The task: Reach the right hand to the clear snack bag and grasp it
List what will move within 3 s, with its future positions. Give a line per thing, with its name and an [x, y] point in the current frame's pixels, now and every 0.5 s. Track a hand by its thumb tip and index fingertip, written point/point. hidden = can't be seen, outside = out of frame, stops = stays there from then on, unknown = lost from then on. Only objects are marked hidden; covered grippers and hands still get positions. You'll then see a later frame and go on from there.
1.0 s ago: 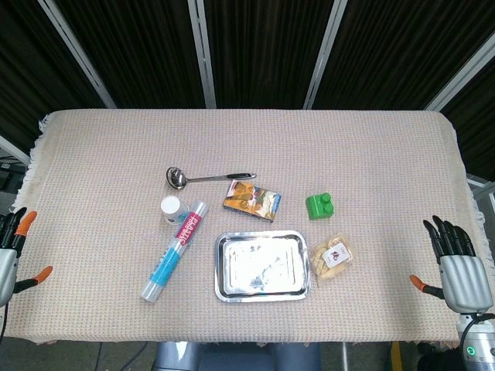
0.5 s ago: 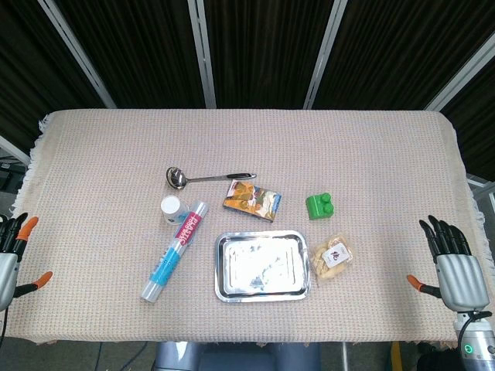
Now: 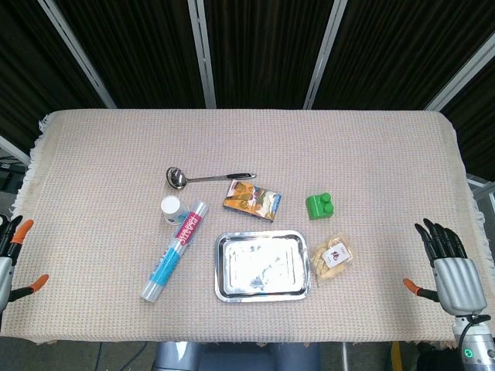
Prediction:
clear snack bag: [332, 257] [332, 257] [332, 257] [331, 259] [329, 261] [315, 263] [260, 272]
right robot hand: [405, 280]/[415, 224] [382, 283]/[387, 227] [334, 289]/[319, 237] [329, 283]/[311, 233] [329, 281]/[315, 247] [317, 277]/[306, 250] [265, 285]/[249, 259]

